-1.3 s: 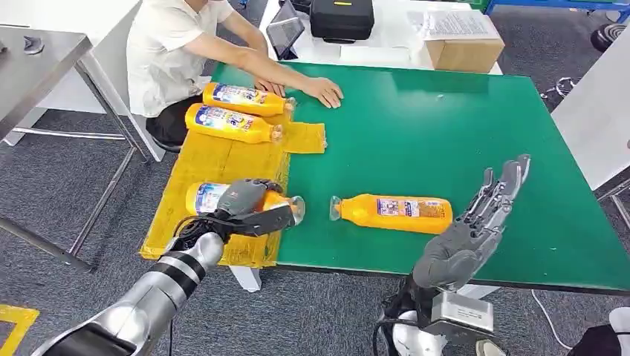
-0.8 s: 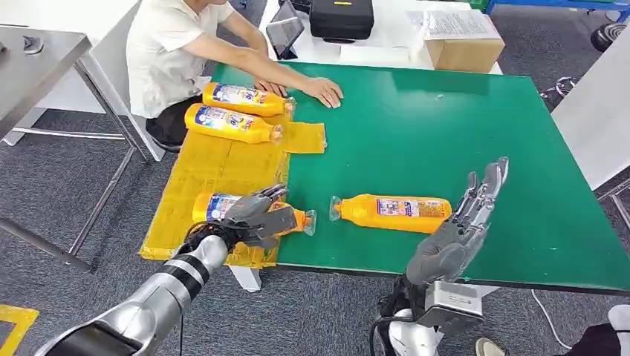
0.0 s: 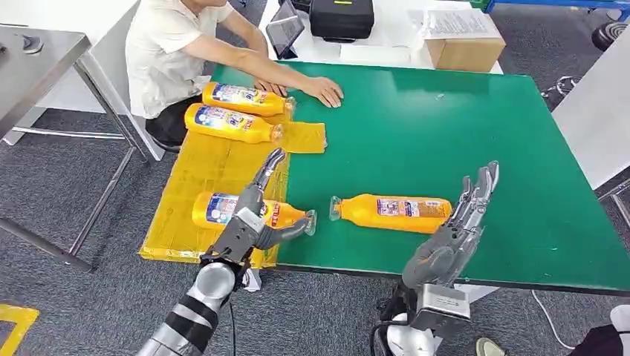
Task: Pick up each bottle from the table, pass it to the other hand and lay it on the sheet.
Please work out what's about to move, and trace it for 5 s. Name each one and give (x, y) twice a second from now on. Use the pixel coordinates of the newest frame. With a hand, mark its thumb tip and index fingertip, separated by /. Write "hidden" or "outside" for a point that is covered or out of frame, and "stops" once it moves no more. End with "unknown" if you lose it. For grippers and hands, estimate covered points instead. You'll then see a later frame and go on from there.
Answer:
orange detergent bottle: (252, 214) (252, 214) (252, 214) (252, 214) (252, 213) (239, 175) (232, 147) (234, 142) (236, 137) stops
orange detergent bottle: (394, 212) (394, 212) (394, 212) (394, 212) (394, 212) (406, 211) (414, 210) (414, 211) (414, 212) (414, 209) (406, 199)
left robot hand: (310, 219)/(283, 150) (282, 197)/(226, 131) (264, 219)/(199, 160) (289, 256)/(229, 179) (296, 249)/(241, 176) (307, 255)/(261, 183) (310, 259)/(269, 188) stops
right robot hand: (433, 257)/(482, 169) (429, 267)/(489, 172) (410, 240)/(465, 187) (427, 233)/(464, 184) (401, 241)/(424, 192) (396, 234)/(421, 192) (400, 227)/(434, 189) (403, 226)/(442, 189) (405, 226)/(447, 190) (408, 226)/(446, 195) (414, 223)/(439, 194)
human hand (person's right) on the left: (331, 85)/(344, 97) (331, 85)/(344, 97) (331, 85)/(344, 97) (331, 87)/(342, 97) (272, 150)/(273, 165) (220, 160)/(208, 176) (220, 136)/(207, 149) (236, 130)/(231, 142) (253, 110)/(256, 119) (276, 47)/(283, 49) (274, 42)/(281, 49)

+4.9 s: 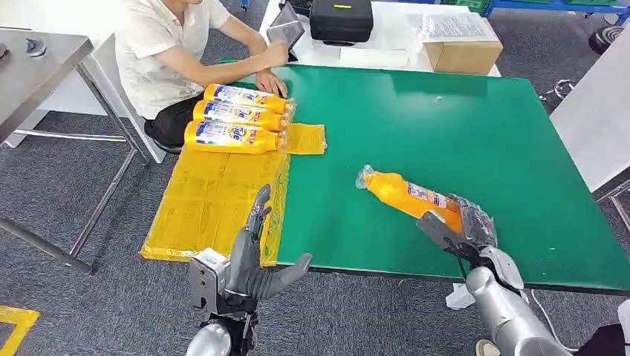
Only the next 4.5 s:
orange detergent bottle: (414, 200) (370, 195) (324, 200) (297, 222) (268, 225) (237, 215) (206, 206) (214, 204) (231, 205) (245, 206)
left robot hand: (310, 255)/(268, 185) (309, 260)/(278, 200) (308, 257)/(282, 201) (306, 245)/(275, 182) (284, 229)/(253, 177) (249, 210)/(221, 180) (214, 192)/(189, 182) (225, 196)/(210, 184) (248, 207)/(244, 185) (266, 215)/(272, 186)
right robot hand: (420, 222)/(448, 195) (387, 228)/(401, 190) (344, 235)/(353, 192) (313, 260)/(323, 215) (307, 269)/(320, 222) (319, 267)/(335, 219) (331, 265)/(350, 216) (341, 268)/(358, 214) (351, 272)/(363, 213) (358, 275)/(367, 212)
human hand (person's right) on the left: (280, 46)/(286, 54) (251, 24)/(260, 29) (239, 15)/(249, 19) stops

